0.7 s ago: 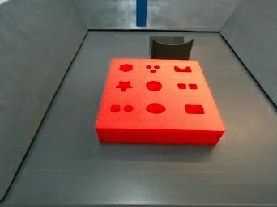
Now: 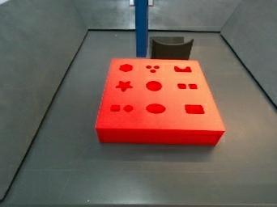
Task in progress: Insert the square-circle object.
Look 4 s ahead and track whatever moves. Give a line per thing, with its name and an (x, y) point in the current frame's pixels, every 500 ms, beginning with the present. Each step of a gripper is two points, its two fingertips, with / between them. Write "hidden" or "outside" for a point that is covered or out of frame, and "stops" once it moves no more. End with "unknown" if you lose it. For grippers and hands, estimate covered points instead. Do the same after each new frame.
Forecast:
blue two-pronged square-circle peg: (142, 27) (137, 39) (132, 51) (127, 63) (119, 67) (123, 75) (122, 78) (120, 83) (121, 85)
white robot gripper: (132, 6)/(150, 6) (130, 22)/(144, 25) (127, 38)/(137, 44) (124, 54)/(131, 63) (120, 59)/(119, 67) (124, 68)/(122, 76) (123, 71)/(120, 80) (121, 76)/(117, 85) (122, 78)/(118, 87)

